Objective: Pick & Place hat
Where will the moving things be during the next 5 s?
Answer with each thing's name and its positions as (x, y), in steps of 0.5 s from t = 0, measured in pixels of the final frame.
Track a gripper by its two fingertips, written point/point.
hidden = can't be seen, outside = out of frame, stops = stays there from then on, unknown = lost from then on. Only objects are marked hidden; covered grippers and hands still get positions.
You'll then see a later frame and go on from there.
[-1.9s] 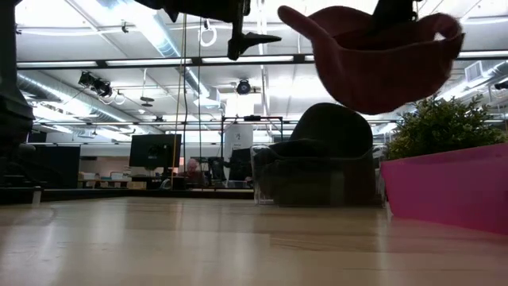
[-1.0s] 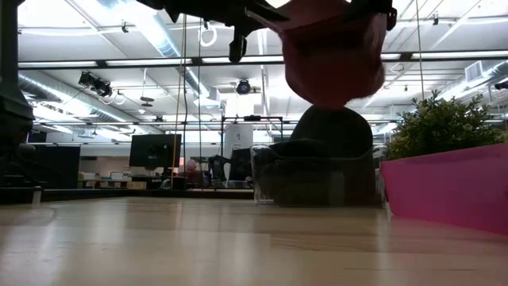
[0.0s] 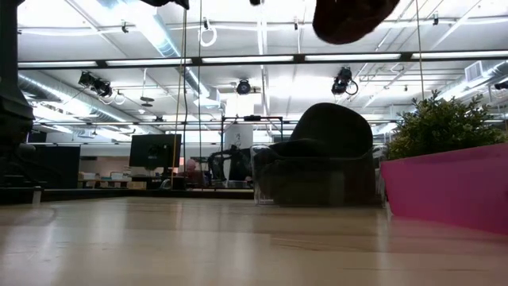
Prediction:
red baseball cap: (352, 0) (348, 0) hidden hidden (357, 0) (355, 0) (352, 0) (344, 0) (350, 0) (380, 0) (402, 8)

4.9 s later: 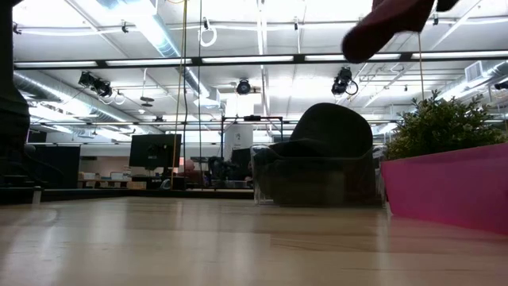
red baseball cap: (398, 4) (418, 24) (402, 21) (411, 16) (450, 26) (474, 47) (476, 70) (484, 91) (484, 107) (482, 125) (484, 132)
robot's left gripper: outside outside (242, 14)/(248, 11) (244, 21)/(248, 17) (245, 21)/(248, 16) (245, 22)/(249, 15) stops
robot's right gripper: outside outside outside outside outside outside outside (444, 27)/(445, 27) (443, 73)/(444, 74) (452, 111)/(454, 111) (486, 130)/(488, 130)

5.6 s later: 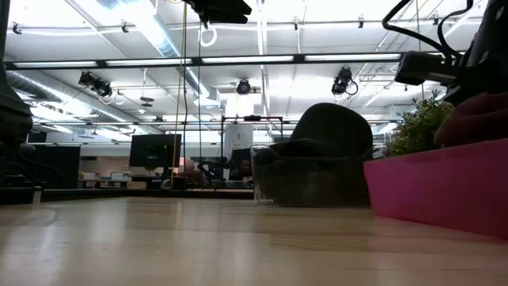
red baseball cap: (487, 141) (489, 127) (488, 115) stops
robot's left gripper: (247, 20)/(250, 11) (247, 20)/(250, 11) (247, 20)/(250, 11) (247, 20)/(249, 11) (246, 21)/(250, 11) outside outside outside (151, 10)/outside (144, 28)/(124, 3) (152, 77)/(135, 57)
robot's right gripper: (467, 163)/(470, 163) (468, 139)/outside (492, 69)/outside (491, 30)/outside (459, 22)/(461, 25) (457, 26)/(457, 26) (463, 24)/(463, 27) (462, 24)/(463, 28) (463, 25)/(463, 29) stops

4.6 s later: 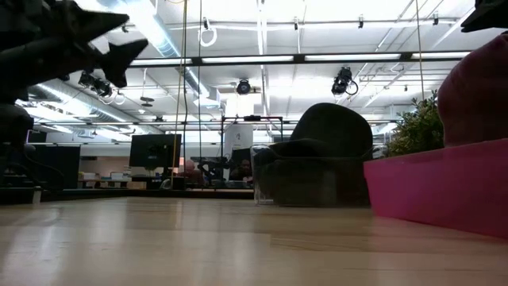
robot's left gripper: (147, 39)/(128, 15) (151, 85)/(134, 67) (153, 93)/(138, 77) stops
robot's right gripper: (463, 26)/(463, 30) (466, 30)/(466, 33) (464, 37)/(464, 40) (452, 33)/(452, 33) (441, 0)/(441, 0) outside (432, 2)/(432, 2) (429, 9)/(429, 9) (430, 14)/(430, 14) (421, 74)/(421, 74) (424, 77)/(422, 78)

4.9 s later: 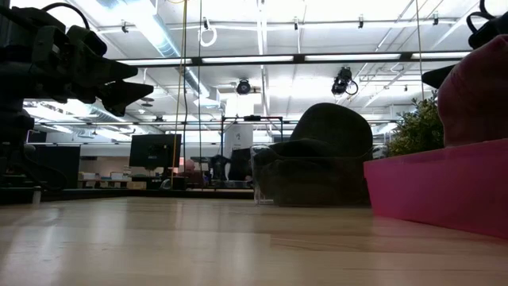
robot's left gripper: (153, 91)/(137, 74) (153, 91)/(137, 74) (153, 91)/(137, 74) (153, 91)/(138, 75) (150, 87)/(143, 80) (147, 85)/(146, 83) stops

